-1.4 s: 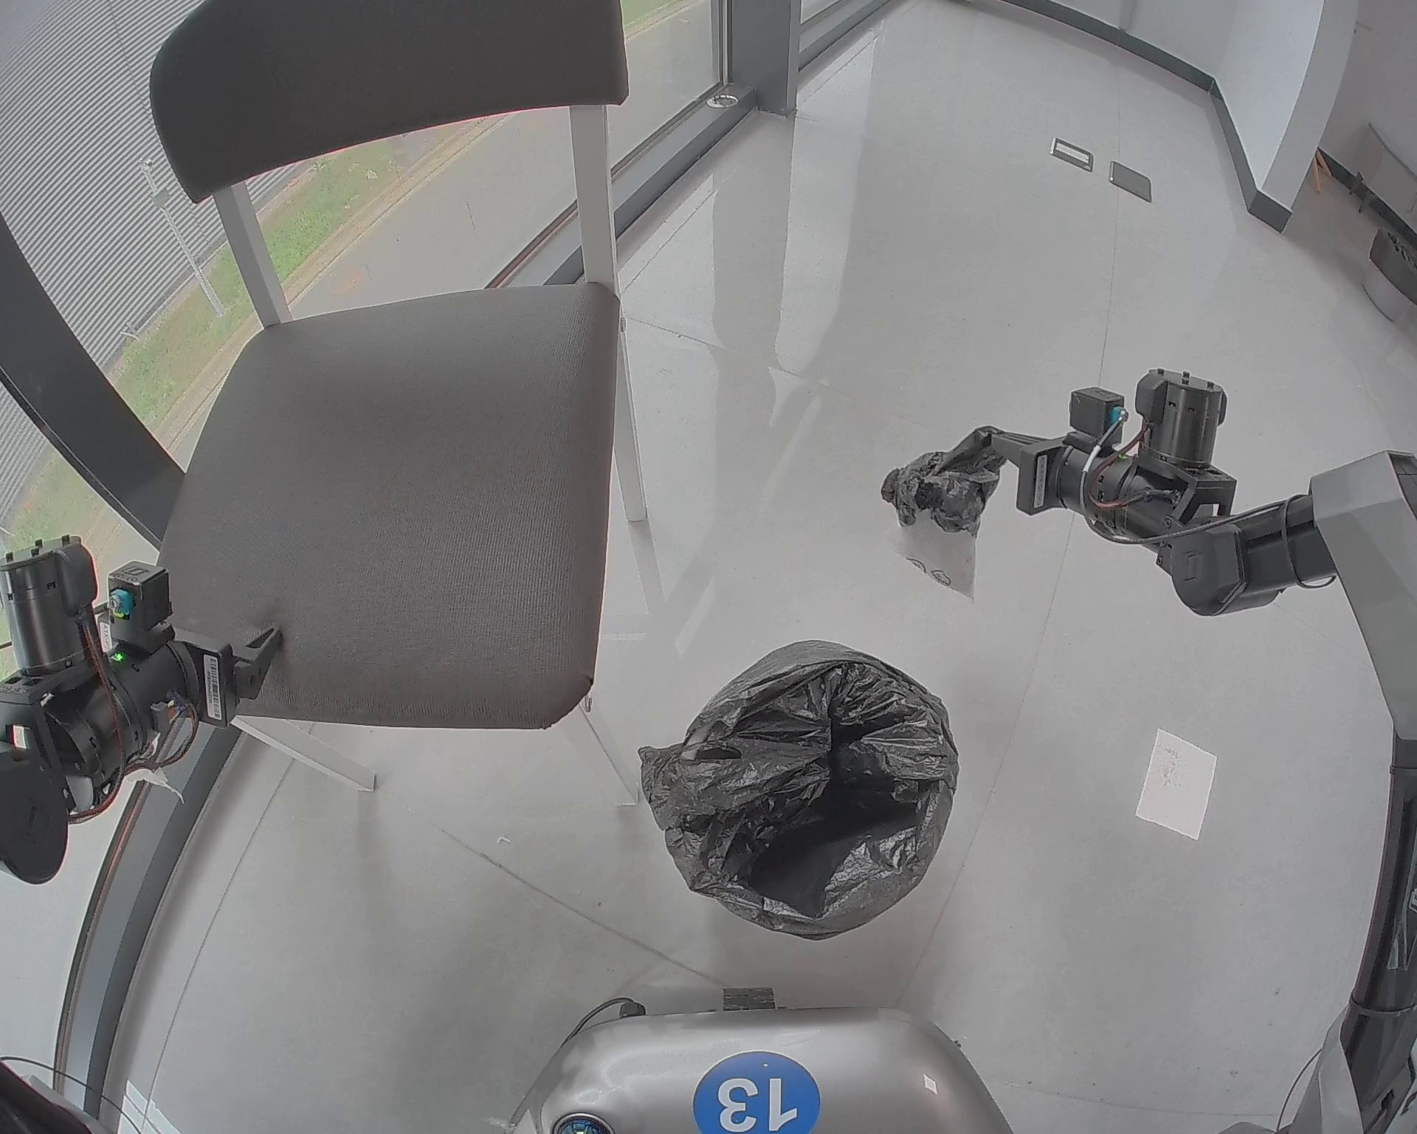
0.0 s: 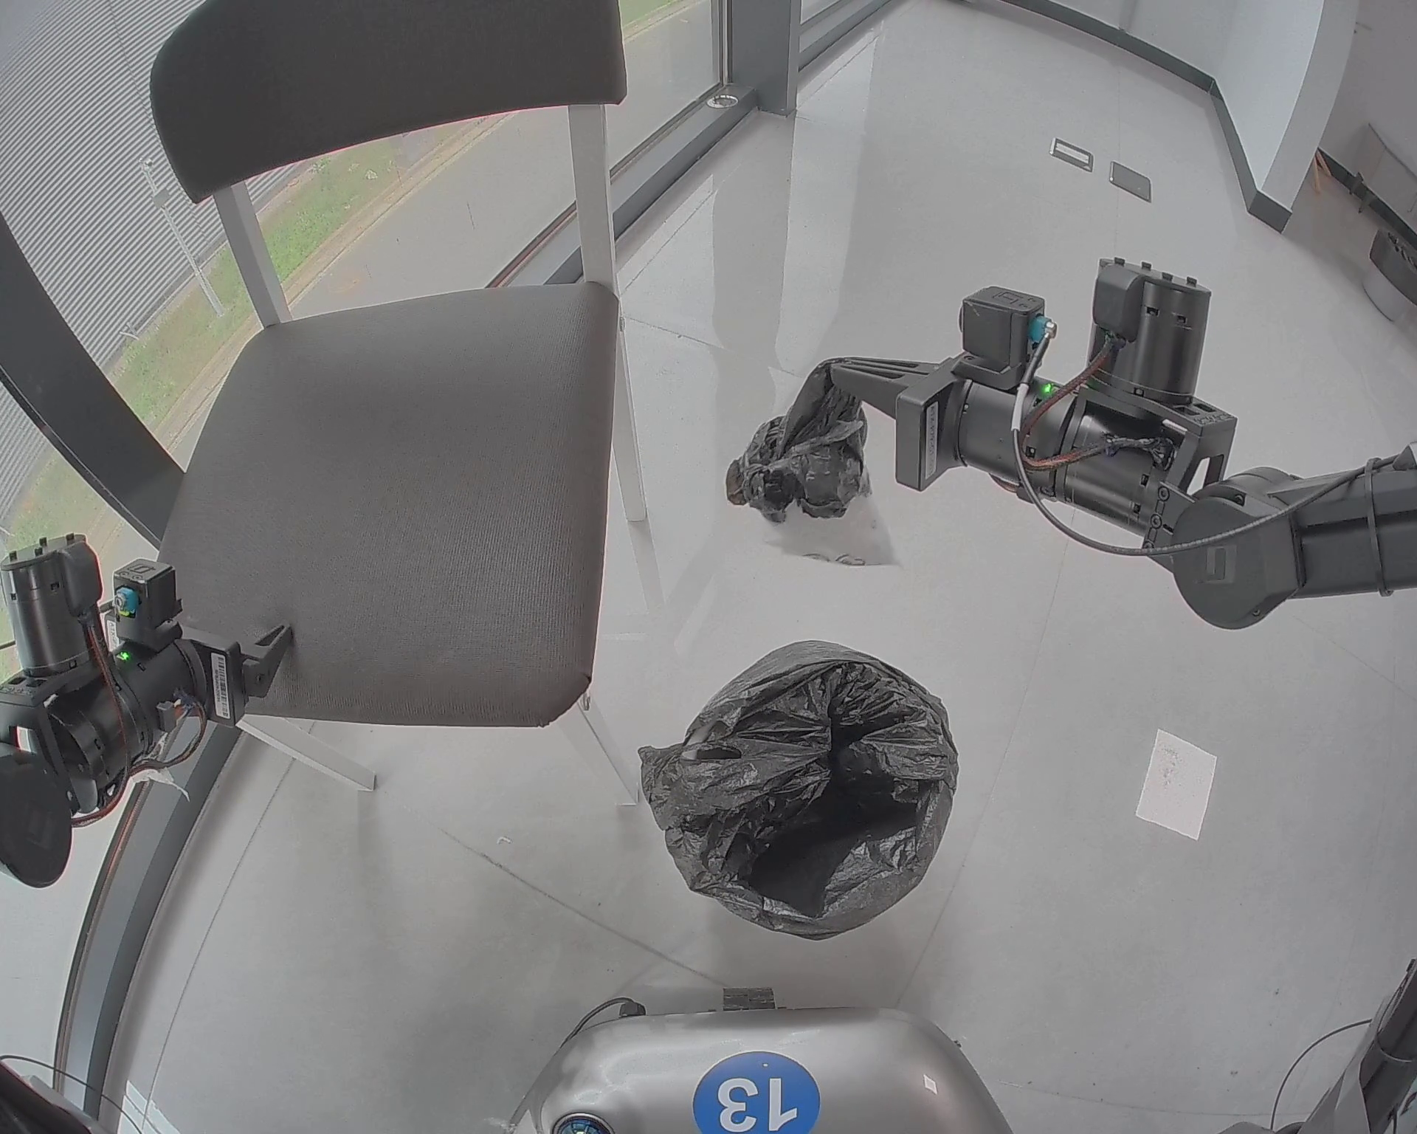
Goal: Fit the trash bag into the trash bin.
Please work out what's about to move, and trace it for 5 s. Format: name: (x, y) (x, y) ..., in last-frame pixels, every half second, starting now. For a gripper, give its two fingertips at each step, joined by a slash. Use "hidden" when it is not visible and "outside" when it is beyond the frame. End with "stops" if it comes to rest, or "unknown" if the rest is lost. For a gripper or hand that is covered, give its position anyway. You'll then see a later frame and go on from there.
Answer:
small crumpled black trash bag: (810, 472) (770, 551) (769, 617) (770, 685) (789, 753) (798, 795) (799, 804) stops
robot's left gripper: (186, 602)/(289, 632) (188, 604)/(292, 635) (189, 599)/(292, 630) (188, 591)/(291, 622) (186, 578)/(290, 607) (184, 570)/(288, 599) (181, 570)/(285, 599) (176, 556)/(281, 584) (126, 509)/(232, 536) (46, 548)/(154, 577) outside/(21, 719)
robot's right gripper: (834, 375)/(839, 373) (787, 457)/(792, 453) (754, 543)/(759, 537) (787, 601)/(792, 594) (823, 676)/(826, 668) (843, 714)/(847, 706) (809, 807)/(889, 630) (857, 722)/(940, 577) (1131, 585)/(1207, 538) (1320, 604)/(1383, 584) (1386, 806)/outside

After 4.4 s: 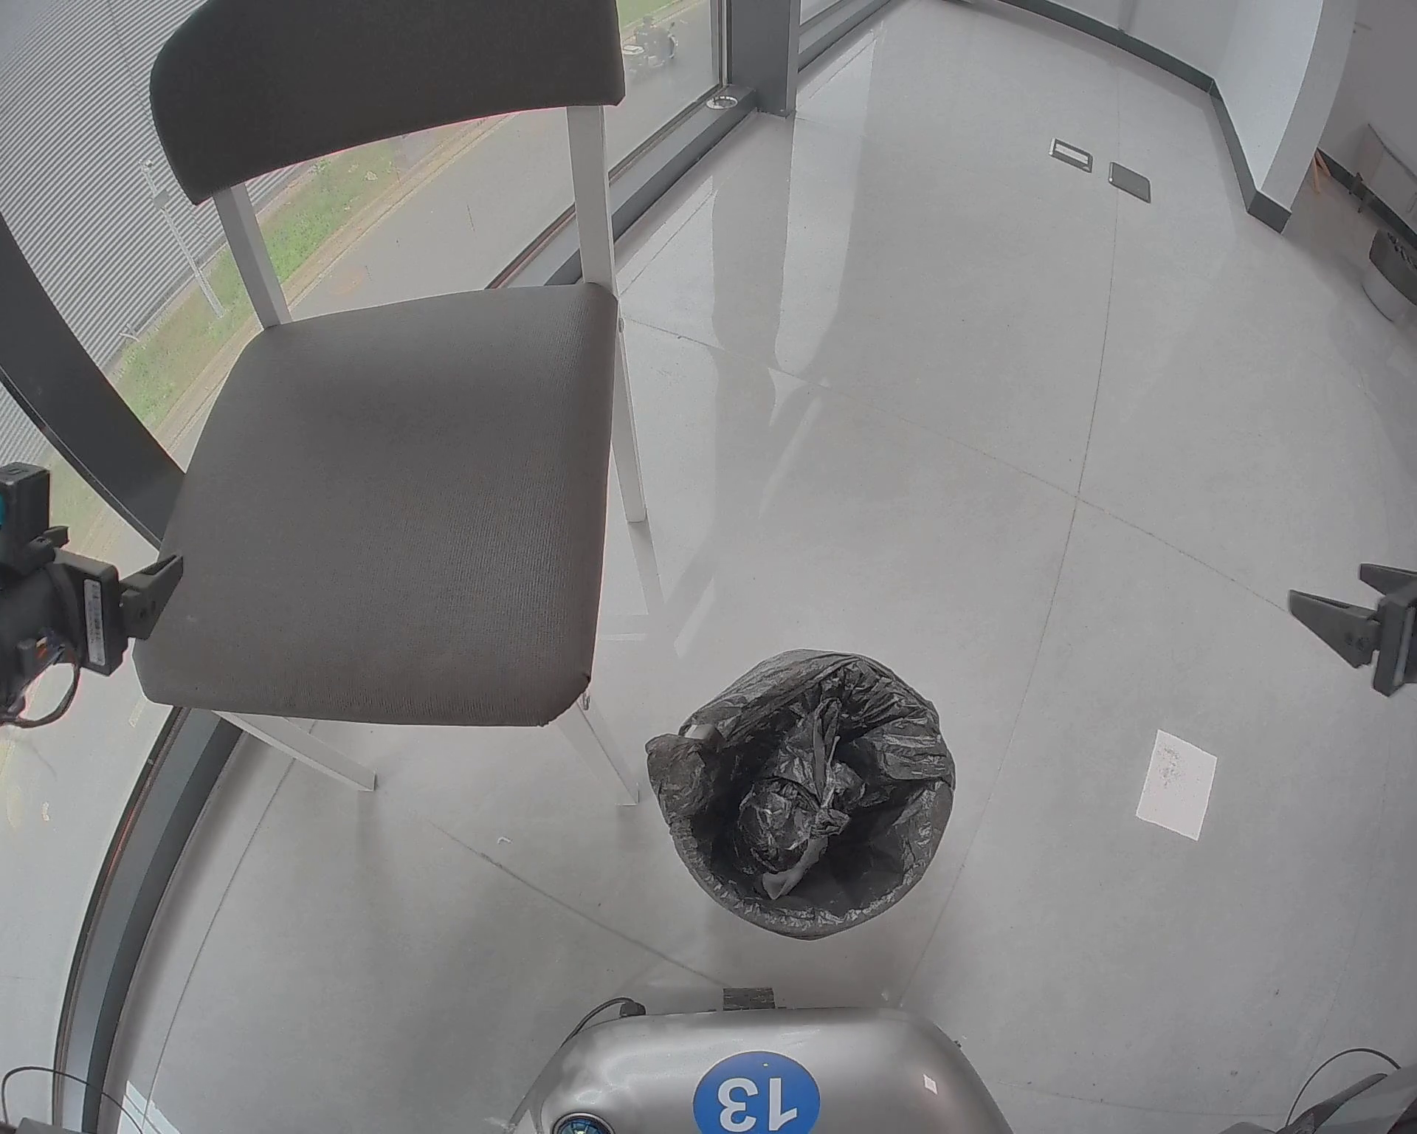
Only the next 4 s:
robot's left gripper: (68, 532)/(177, 564) outside/(42, 682) outside/(2, 855) outside/(56, 935) outside/(50, 915) (34, 924)/(135, 964) (67, 927)/(173, 984) (20, 955)/(109, 960) (71, 952)/(173, 1003)
robot's right gripper: (1294, 600)/(1362, 577) (1393, 740)/outside (1308, 1018)/(1360, 919) (1305, 1013)/(1371, 914) (1328, 968)/(1399, 894) (1328, 968)/(1399, 894) (1315, 990)/(1387, 901) stops

